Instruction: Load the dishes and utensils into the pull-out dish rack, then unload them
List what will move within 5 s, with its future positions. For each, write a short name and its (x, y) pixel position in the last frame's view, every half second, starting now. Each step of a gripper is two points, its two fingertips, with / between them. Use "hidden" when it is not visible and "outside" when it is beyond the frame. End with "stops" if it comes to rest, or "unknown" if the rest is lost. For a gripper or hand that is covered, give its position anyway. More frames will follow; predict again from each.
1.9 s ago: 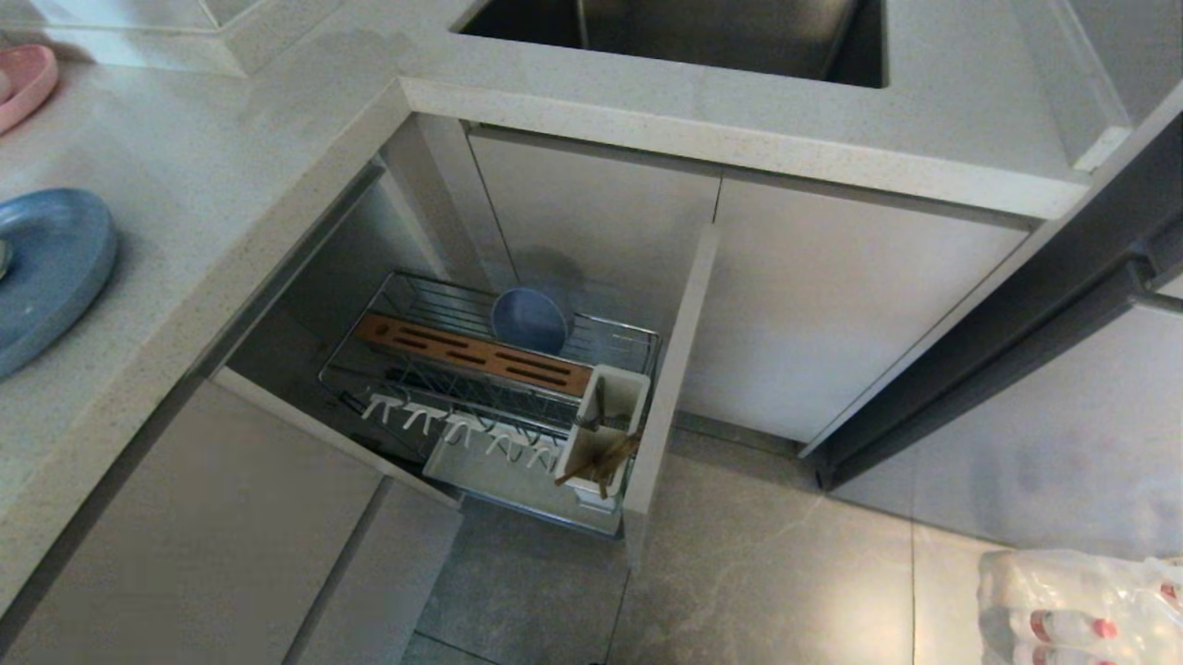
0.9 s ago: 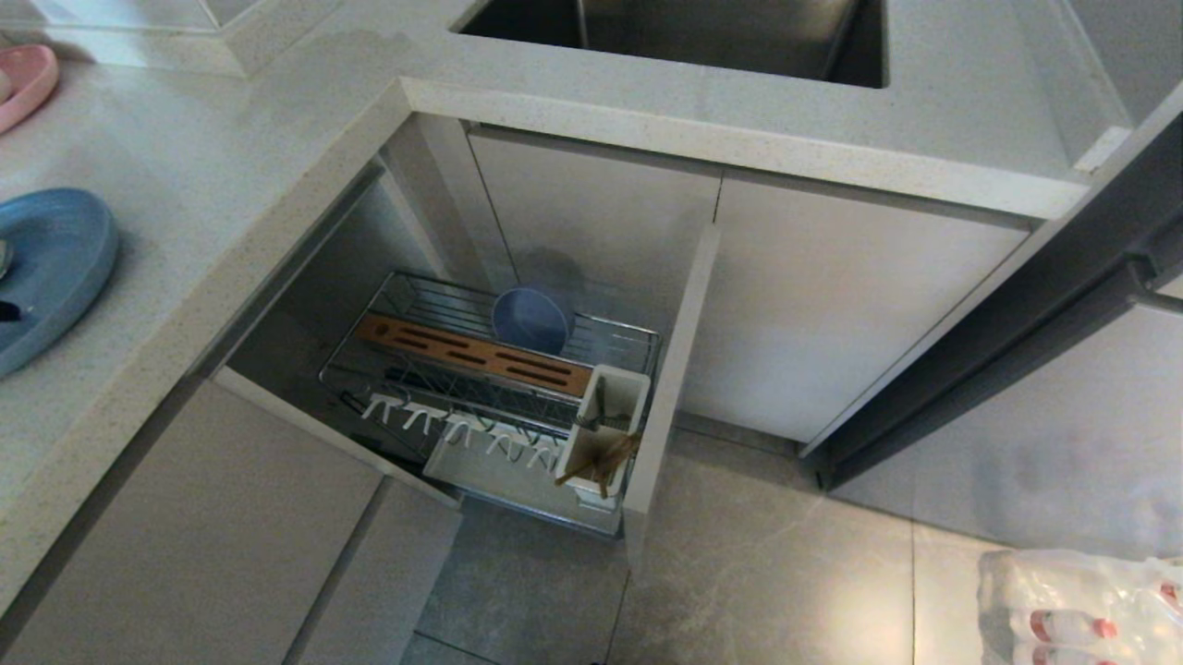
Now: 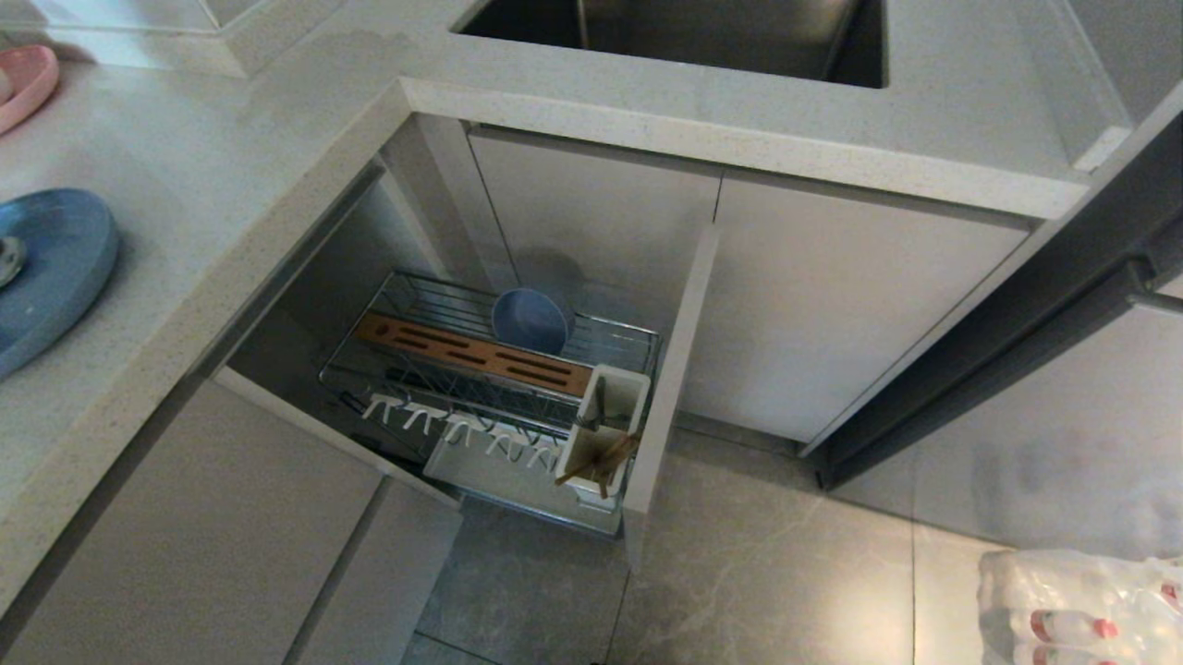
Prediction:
metal spoon: (7, 262) (7, 258) (0, 194) (103, 253) (205, 311) (310, 367) (434, 388) (528, 404) (562, 426) (575, 442) (579, 445)
robot's left gripper: outside outside outside (42, 218)/(45, 217) (221, 284)/(223, 283) (364, 358)/(366, 358) (480, 393)/(483, 393) (551, 393)/(554, 392) (583, 422)/(586, 422) (592, 439)/(594, 438) (595, 441)/(597, 441)

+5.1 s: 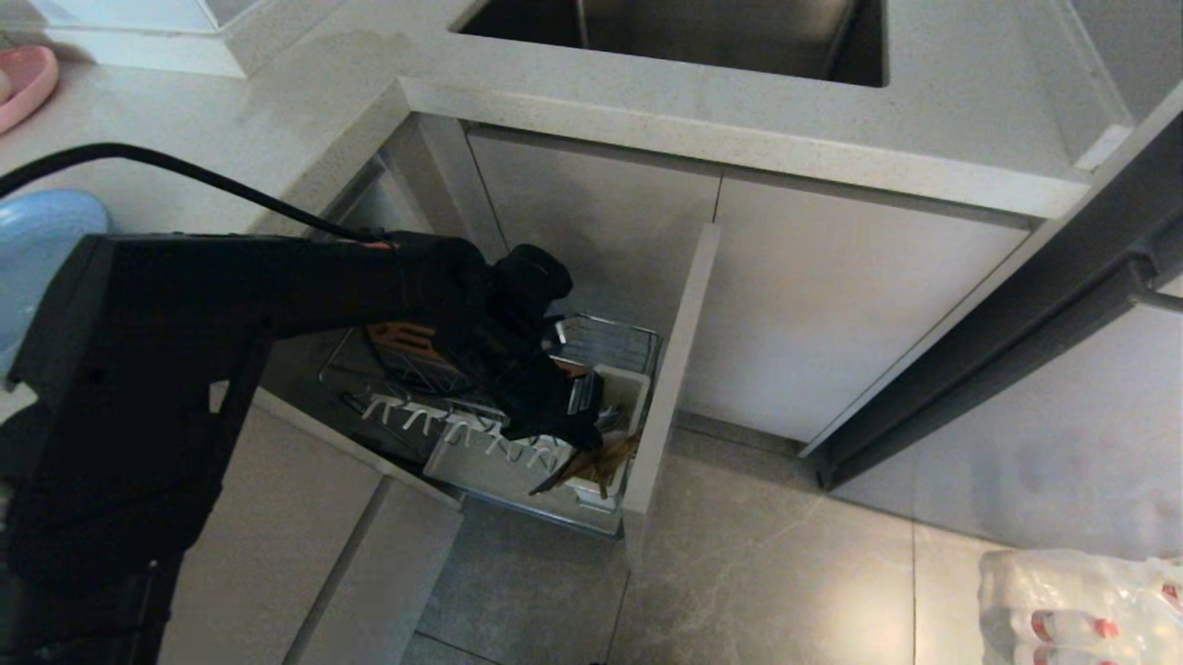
blue plate: (28, 281) (28, 281) (28, 281) (28, 281) (28, 281) (14, 251) (8, 238) stops
robot's left gripper: (595, 444)/(598, 444) (596, 446)/(599, 446) (593, 451)/(596, 451) (593, 449)/(596, 448) (593, 445)/(595, 444) (592, 442)/(594, 441) (590, 437)/(591, 437) (583, 427)/(585, 426) (564, 386)/(565, 386) (514, 319)/(516, 318) (390, 209)/(392, 207)

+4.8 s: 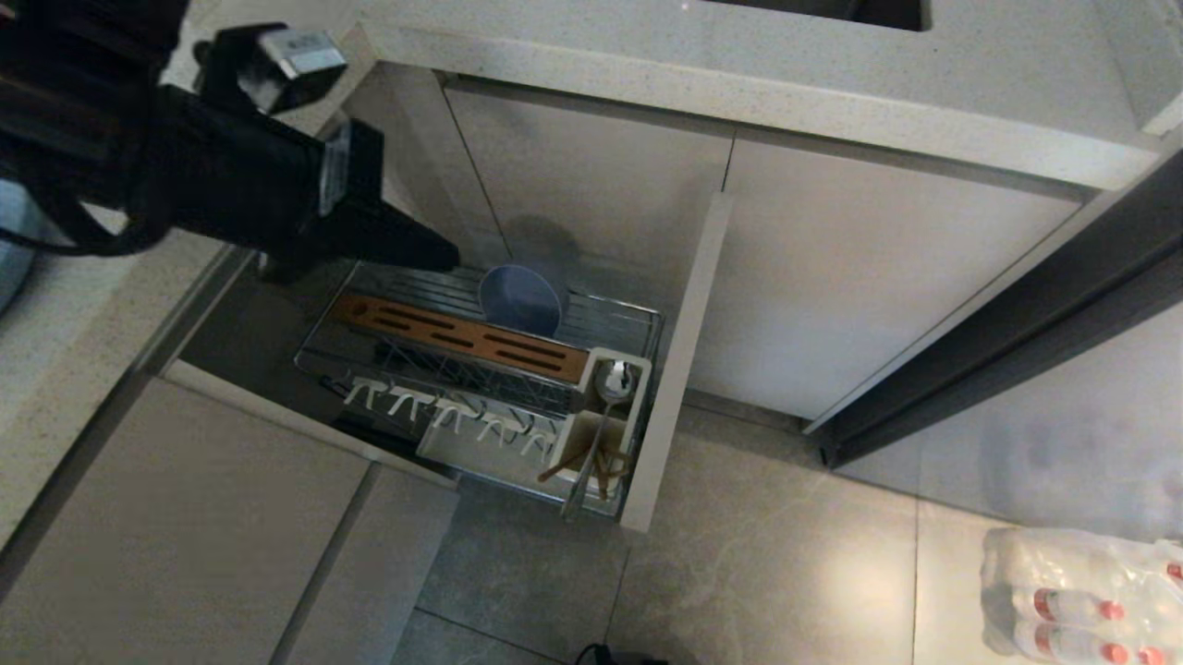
robot's left gripper: (451, 257)/(453, 256) (296, 152)/(298, 150) (133, 85)/(136, 83) outside (0, 88)/(4, 86) outside outside outside outside outside/(22, 123) outside/(57, 135)

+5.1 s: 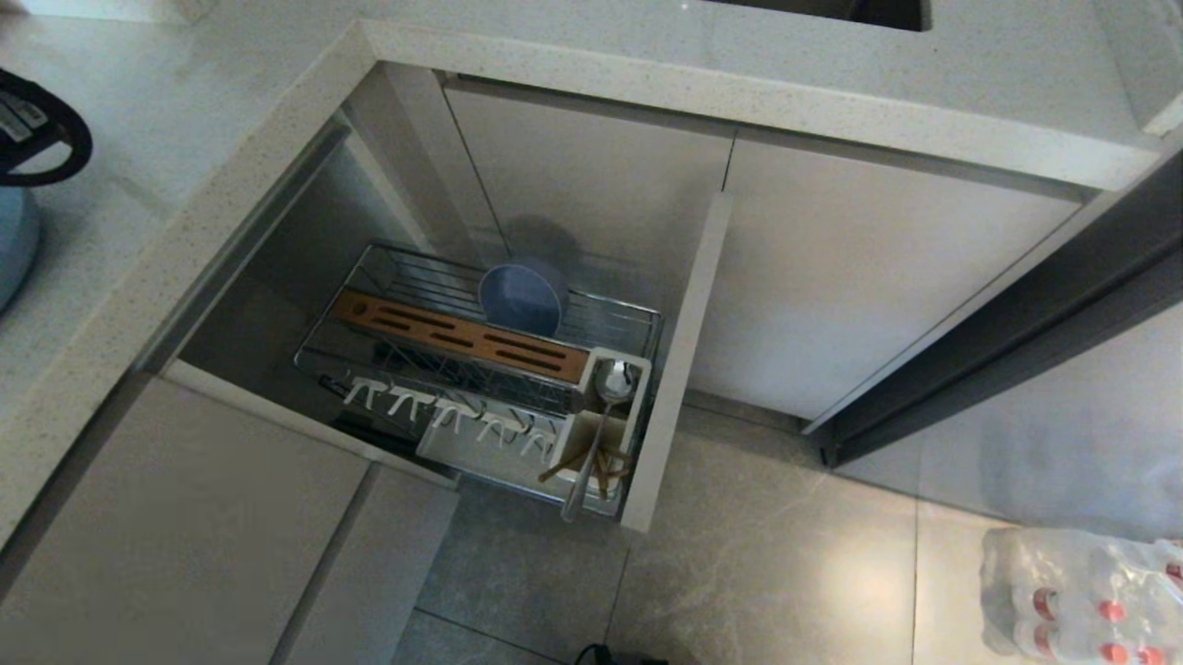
blue plate: (7, 236) (7, 236) (7, 236) (7, 236) (7, 236) (6, 234) (2, 222) hidden hidden hidden (111, 89)
robot's left gripper: outside/(61, 136) outside/(68, 143) outside/(76, 148) outside/(80, 151) outside/(75, 155) (2, 188)/(12, 183) outside/(4, 181) outside outside outside outside

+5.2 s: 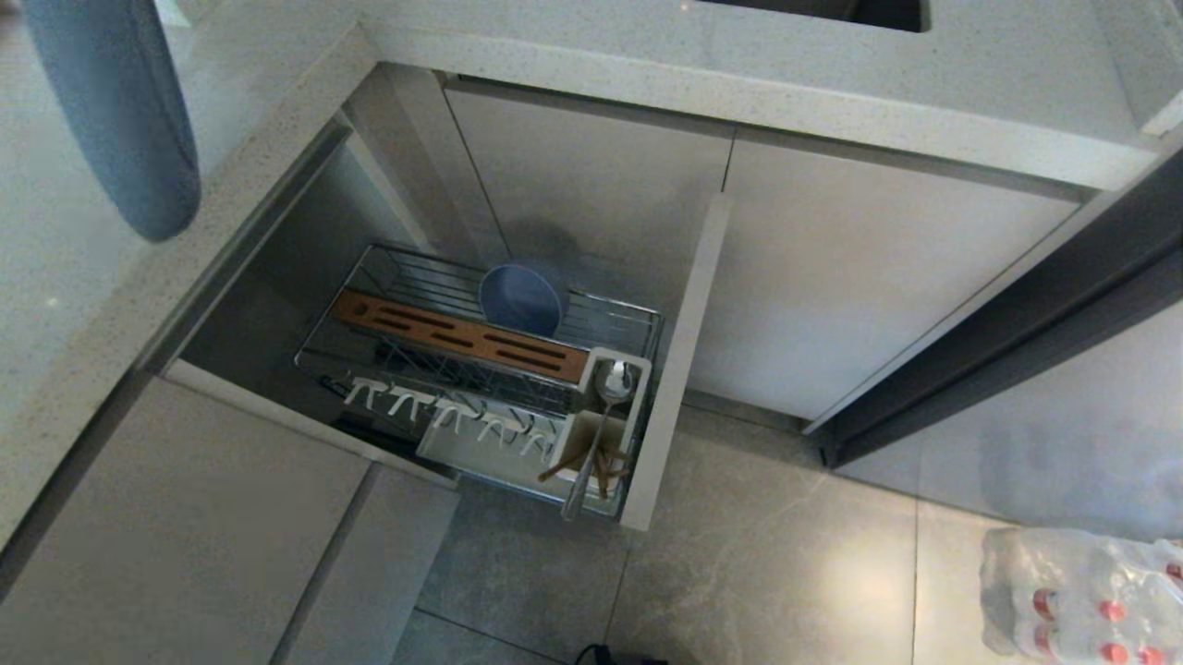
blue plate: (111, 89) (348, 104) (420, 198) (480, 298) (477, 319) (471, 330) (469, 333) (467, 336) (466, 342) (461, 353) (462, 354)
robot's left gripper: outside outside (428, 93)/(430, 89) (481, 180)/(483, 177) (450, 189)/(451, 186) (454, 215)/(455, 213) (456, 214)/(457, 212) (451, 224)/(452, 221) (446, 237)/(447, 235) (452, 254)/(453, 251) (454, 260)/(455, 258)

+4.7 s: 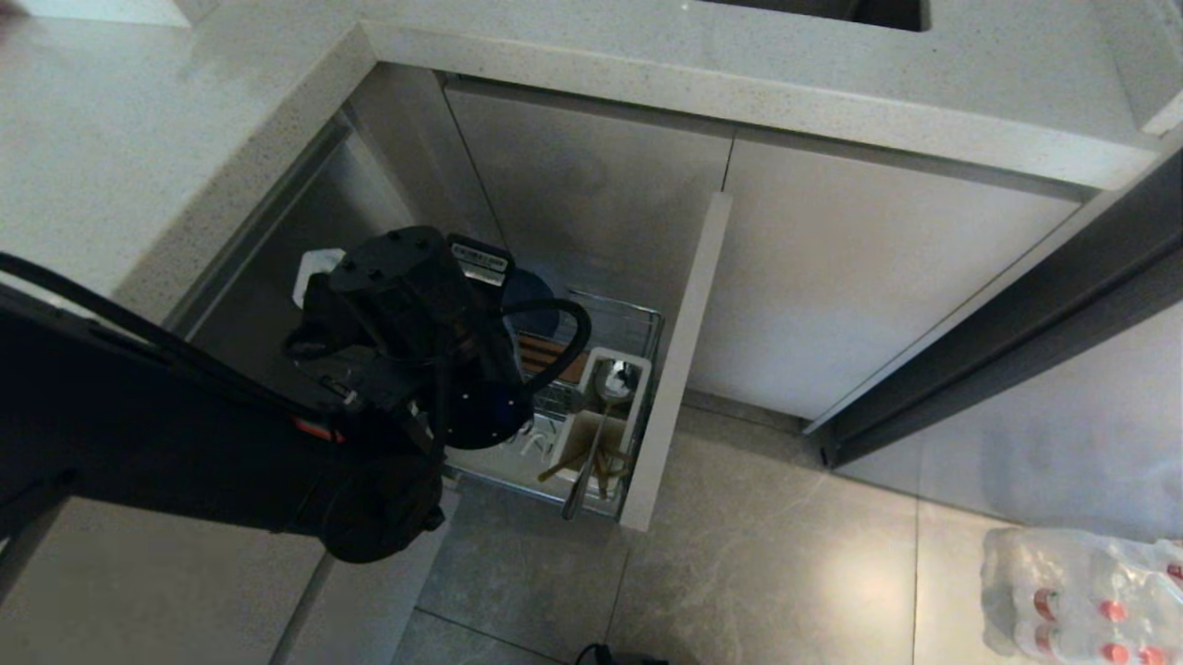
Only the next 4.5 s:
metal spoon: (597, 436) (597, 436) (597, 436) (597, 436) (597, 436) (597, 436) (597, 434) (586, 426) stops
blue plate: (458, 357) (465, 352) (473, 338) (475, 345) (477, 351) (478, 356) (479, 360) (457, 361) (450, 372) (454, 378)
robot's left gripper: (452, 259)/(453, 257) (456, 247)/(457, 245) (449, 227)/(450, 225) (447, 231)/(448, 228) (452, 248)/(452, 246) (456, 263)/(456, 261) (465, 279)/(466, 277) (467, 296)/(467, 295) (475, 309)/(476, 308) (480, 318)/(481, 317)

